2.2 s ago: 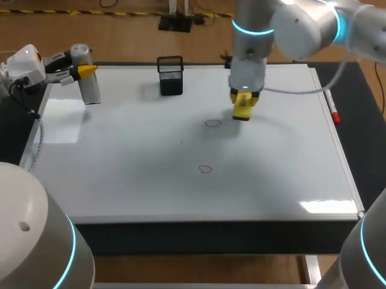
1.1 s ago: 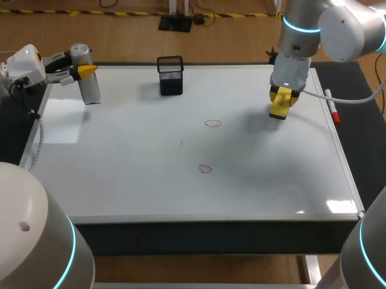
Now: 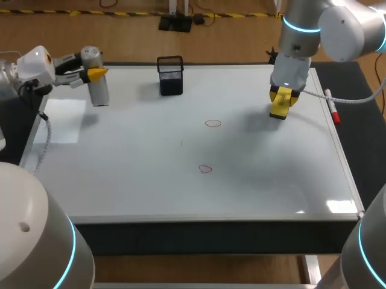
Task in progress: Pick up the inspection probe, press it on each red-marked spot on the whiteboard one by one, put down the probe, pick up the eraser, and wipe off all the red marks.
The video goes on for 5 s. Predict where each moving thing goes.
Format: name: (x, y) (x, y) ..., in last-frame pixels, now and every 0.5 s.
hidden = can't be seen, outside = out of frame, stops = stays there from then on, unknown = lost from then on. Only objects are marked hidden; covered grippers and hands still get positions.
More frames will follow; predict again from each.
grey inspection probe: (95, 76) (128, 81) (155, 83) (183, 86) (198, 89) (209, 93) (210, 95) (212, 96) (212, 96) (211, 95) (192, 94)
robot's left gripper: (99, 61) (131, 65) (161, 68) (189, 71) (207, 73) (215, 79) (217, 81) (219, 82) (219, 82) (219, 82) (205, 76)

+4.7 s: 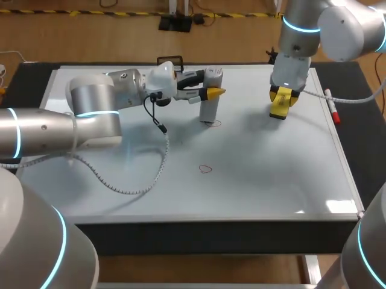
grey inspection probe: (210, 95) (180, 93) (150, 93) (125, 95) (115, 95) (112, 97) stops
yellow whiteboard eraser: (281, 103) (281, 103) (281, 103) (281, 103) (277, 103) (254, 108) (218, 116) (201, 120) (197, 122) (204, 121) (218, 120)
robot's left gripper: (218, 80) (190, 75) (153, 78) (126, 79) (115, 80) stops
robot's right gripper: (283, 101) (283, 101) (283, 101) (283, 101) (283, 101) (255, 103) (217, 114) (198, 118) (197, 120) (203, 118) (220, 117)

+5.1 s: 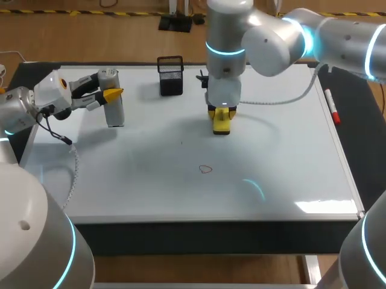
grey inspection probe: (112, 97) (112, 97) (112, 97) (112, 97) (112, 97) (123, 101) (144, 111) (168, 126) (189, 138) (198, 142) (204, 145)
yellow whiteboard eraser: (221, 119) (233, 115) (257, 104) (274, 102) stops
robot's left gripper: (114, 80) (114, 80) (114, 80) (114, 80) (114, 80) (122, 84) (146, 95) (174, 112) (192, 124) (208, 127) (211, 131)
robot's right gripper: (223, 117) (234, 112) (259, 102) (276, 100) stops

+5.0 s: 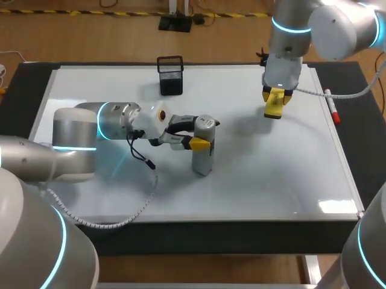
grey inspection probe: (204, 145) (204, 144) (203, 144) (194, 135) (184, 126) (166, 120) (143, 116) (120, 111) (110, 110) stops
yellow whiteboard eraser: (274, 103) (274, 103) (274, 103) (274, 103) (274, 103) (274, 103) (274, 103) (274, 103) (274, 103) (267, 108) (250, 125)
robot's left gripper: (211, 131) (211, 131) (211, 132) (211, 132) (202, 118) (166, 101) (134, 93) (115, 93) stops
robot's right gripper: (276, 100) (276, 100) (276, 100) (276, 100) (276, 100) (276, 100) (276, 100) (276, 100) (276, 100) (270, 104) (251, 122)

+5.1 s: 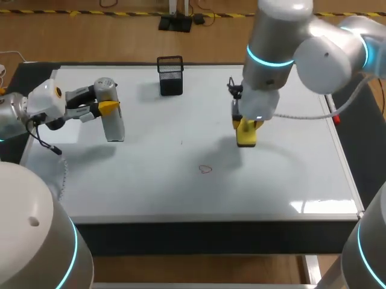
yellow whiteboard eraser: (246, 129) (222, 144) (201, 158) (190, 165) (194, 167) (205, 164) (217, 161) (224, 153) (227, 142) (224, 132) (218, 113)
robot's right gripper: (247, 126) (224, 145) (199, 154) (191, 163) (192, 164) (206, 161) (218, 160) (224, 145) (227, 141) (227, 127) (219, 110)

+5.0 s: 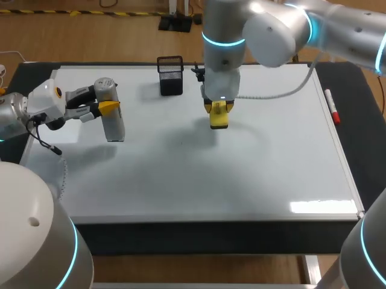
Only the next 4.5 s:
yellow whiteboard eraser: (218, 113) (219, 107) (220, 101) (222, 100) (224, 98) stops
robot's right gripper: (219, 110) (218, 102) (222, 98) (224, 95) (226, 94) (232, 89) (245, 77) (257, 65) (269, 59) (270, 59)

